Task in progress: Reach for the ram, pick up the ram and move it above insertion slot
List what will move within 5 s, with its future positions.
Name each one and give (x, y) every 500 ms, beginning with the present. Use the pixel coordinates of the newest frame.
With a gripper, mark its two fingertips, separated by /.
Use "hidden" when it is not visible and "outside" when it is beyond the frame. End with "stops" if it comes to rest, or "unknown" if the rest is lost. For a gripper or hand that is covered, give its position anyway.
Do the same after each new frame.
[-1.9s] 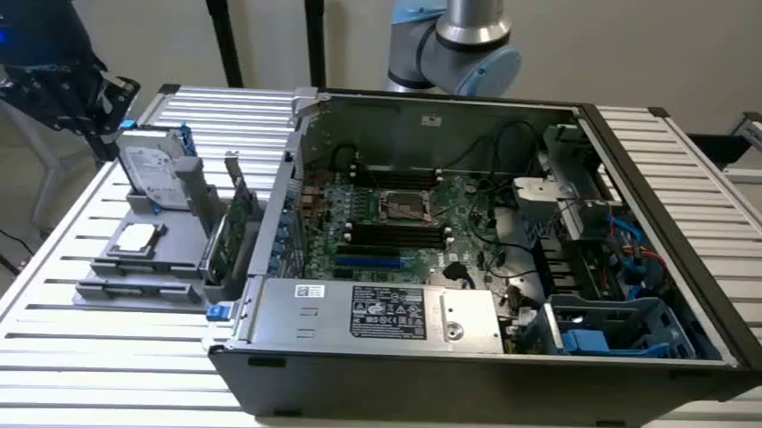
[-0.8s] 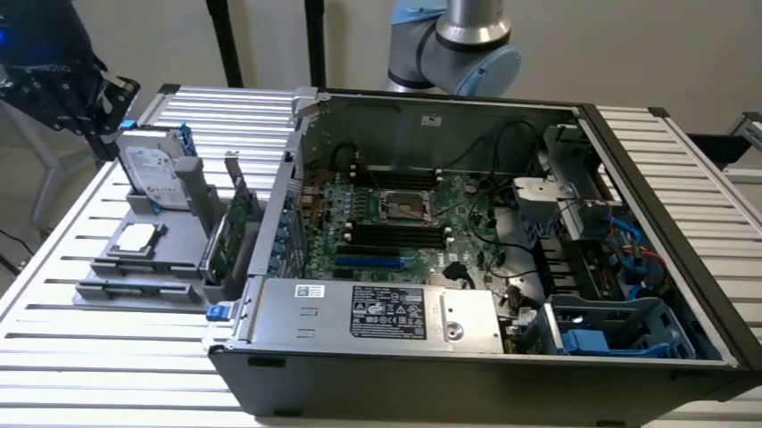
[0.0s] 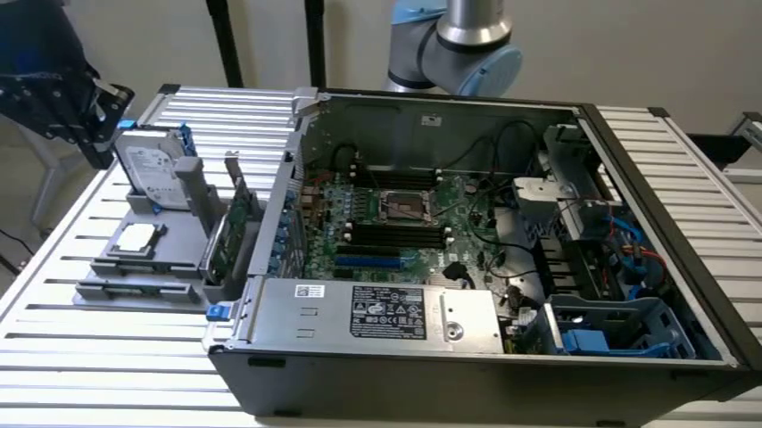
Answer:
gripper: (107, 162)/(107, 162) (102, 171)/(101, 171) (102, 179)/(101, 179) (105, 187)/(105, 187) (109, 196)/(108, 196) (109, 201)/(109, 201) stops

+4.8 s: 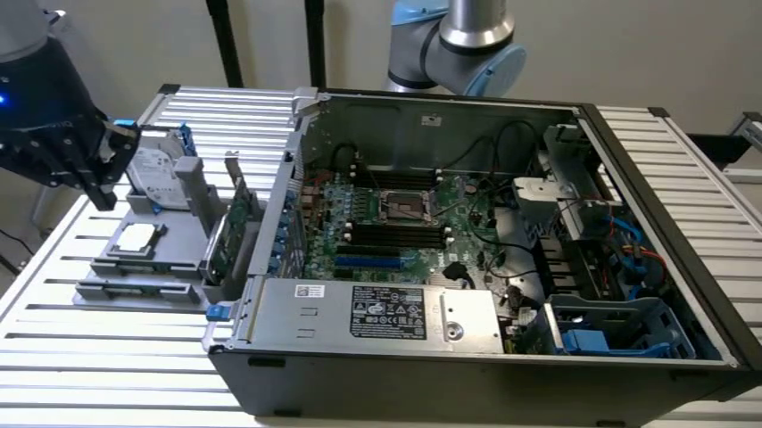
gripper: (110, 205)/(109, 205) (110, 206)/(110, 206) (110, 208)/(110, 208) (111, 209)/(110, 209) (111, 211)/(110, 211) (111, 212)/(111, 213) (112, 214)/(111, 214) (112, 216)/(112, 216) stops

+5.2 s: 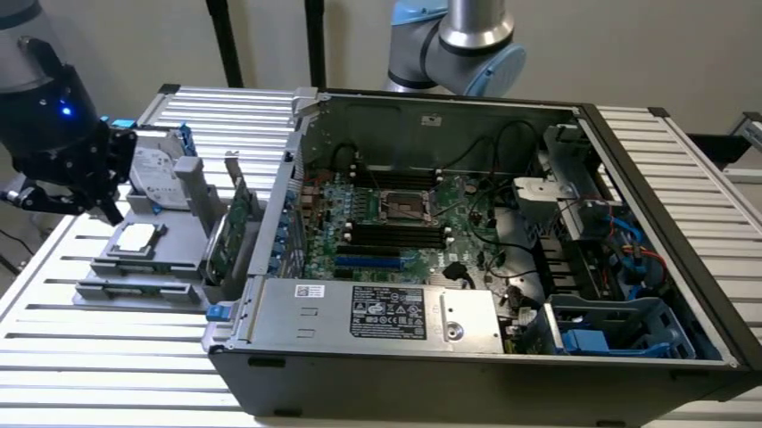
gripper: (114, 221)/(113, 221) (114, 223)/(114, 223) (114, 224)/(114, 224) (115, 225)/(114, 226) (115, 226)/(115, 226) (115, 227)/(115, 228) (119, 225)/(112, 236) (124, 229)/(115, 243) (126, 236)/(117, 250) (127, 245)/(119, 259) (130, 253)/(121, 268)

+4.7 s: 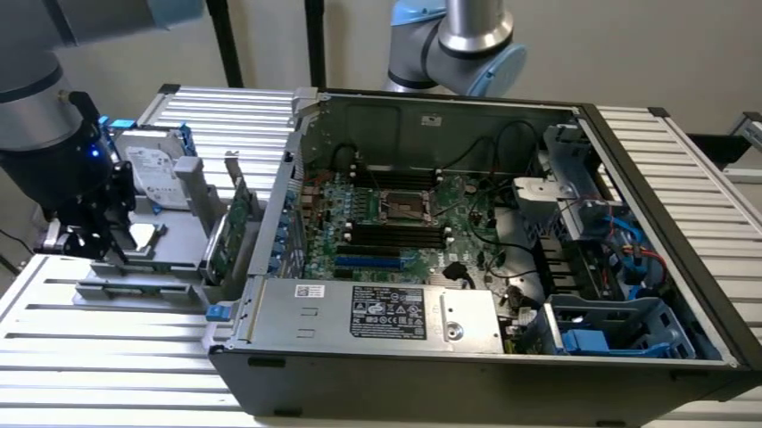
gripper: (128, 248)/(119, 263) (132, 256)/(123, 270) (137, 262)/(129, 277) (141, 267)/(133, 282) (143, 272)/(136, 286) (145, 276)/(138, 290) (145, 279)/(139, 294) (146, 282)/(140, 296) (147, 284)/(141, 298) (145, 290)/(144, 294) (146, 290)/(144, 293)

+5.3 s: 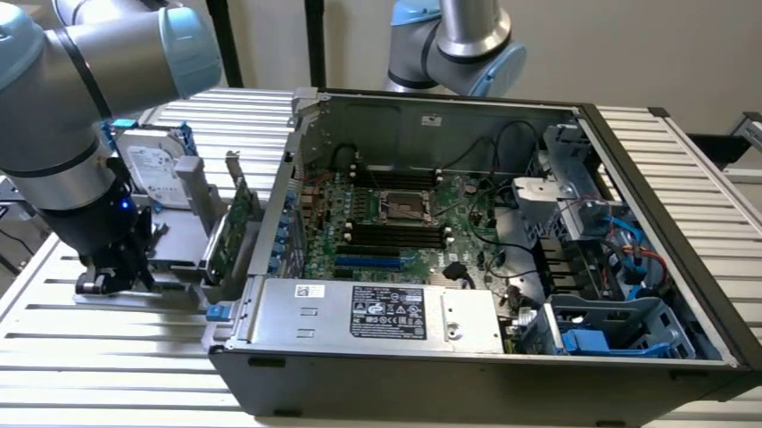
green RAM stick: (135, 287) (130, 278) (126, 269) (124, 259) (127, 246) (131, 234) (135, 221) (144, 206) (154, 190) (163, 175) (180, 164)
gripper: (145, 288)/(144, 290) (141, 281)/(140, 284) (136, 271)/(135, 274) (135, 261)/(134, 263) (140, 248)/(139, 251) (145, 235)/(143, 238) (149, 221)/(148, 224) (155, 206)/(153, 209) (163, 190)/(161, 193) (179, 174)/(178, 177) (200, 166)/(199, 169)

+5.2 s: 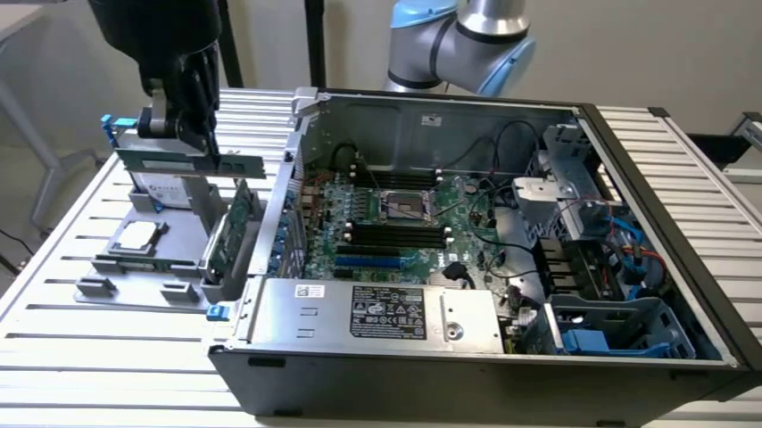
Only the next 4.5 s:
green RAM stick: (190, 163) (211, 161) (233, 159) (257, 157) (283, 157) (310, 157) (336, 157) (356, 155) (374, 149) (389, 141)
gripper: (209, 165)/(208, 168) (233, 163)/(232, 166) (256, 160)/(256, 163) (280, 159)/(280, 162) (304, 159)/(304, 162) (329, 160)/(329, 163) (353, 161)/(353, 163) (376, 159)/(377, 161) (396, 154)/(396, 156) (408, 146)/(408, 148)

